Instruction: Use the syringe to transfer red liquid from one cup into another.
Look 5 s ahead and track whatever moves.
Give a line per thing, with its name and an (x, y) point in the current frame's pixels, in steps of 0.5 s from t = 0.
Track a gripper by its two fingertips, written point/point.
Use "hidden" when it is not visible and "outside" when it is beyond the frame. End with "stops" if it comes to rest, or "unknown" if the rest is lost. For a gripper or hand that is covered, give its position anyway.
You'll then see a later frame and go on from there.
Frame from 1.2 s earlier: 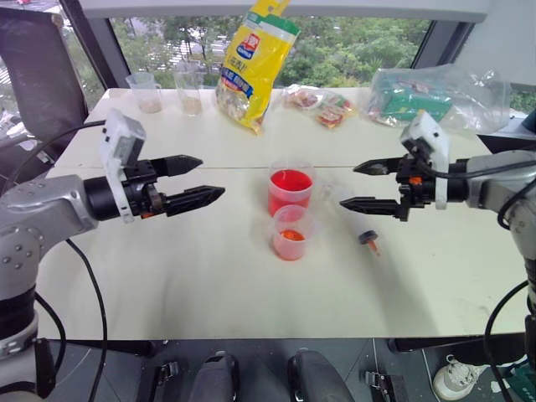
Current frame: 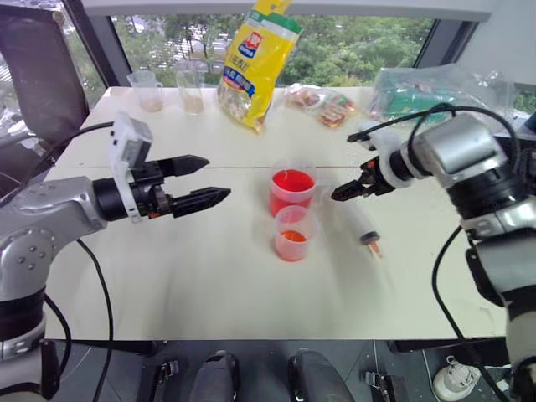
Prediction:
clear plastic syringe: (353, 214) (353, 214) (355, 207) (326, 163) (294, 126) (289, 147) (286, 150) (289, 148) (290, 145) (290, 142) (289, 137)
left gripper: (231, 191)/(209, 162) (234, 192)/(211, 163) (236, 185)/(212, 156) (242, 165)/(220, 135) (257, 145)/(236, 116) (298, 142)/(279, 114) (306, 130)/(296, 117) (304, 121)/(297, 114) (304, 114)/(298, 110) (304, 108)/(299, 104) (292, 117)/(283, 104)
right gripper: (331, 197)/(358, 182) (327, 213)/(360, 198) (333, 206)/(356, 194) (306, 158)/(327, 148) (277, 120)/(299, 109) (276, 149)/(293, 133) (270, 148)/(291, 137) (272, 147)/(293, 135) (273, 147)/(294, 135) (274, 147)/(294, 136) (272, 143)/(293, 131)

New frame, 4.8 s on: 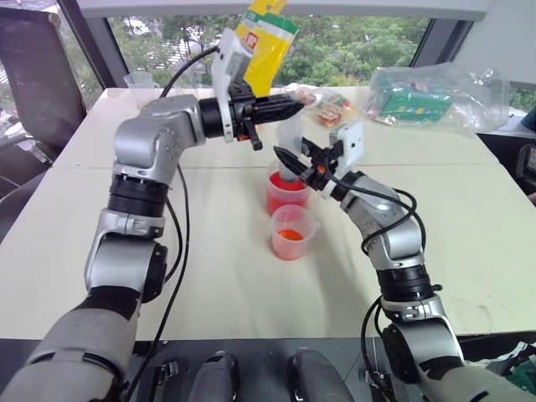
clear plastic syringe: (290, 141) (288, 132) (309, 108) (304, 168) (298, 176) (297, 178) (292, 179) (291, 179) (294, 178) (305, 181) (327, 193)
left gripper: (305, 105)/(300, 100) (273, 135)/(257, 110) (245, 134)/(225, 105) (264, 131)/(245, 104) (293, 132)/(274, 105) (306, 128)/(301, 120) (303, 130)/(299, 125) (299, 138)/(295, 128) (282, 148)/(272, 124) (257, 158)/(241, 125) (256, 168)/(239, 137)
right gripper: (273, 147)/(294, 136) (271, 137)/(293, 125) (286, 113)/(312, 100) (283, 174)/(304, 160) (280, 182)/(300, 168) (277, 185)/(298, 171) (273, 183)/(294, 167) (272, 181)/(293, 165) (275, 179)/(296, 163) (286, 179)/(307, 165) (307, 191)/(332, 177)

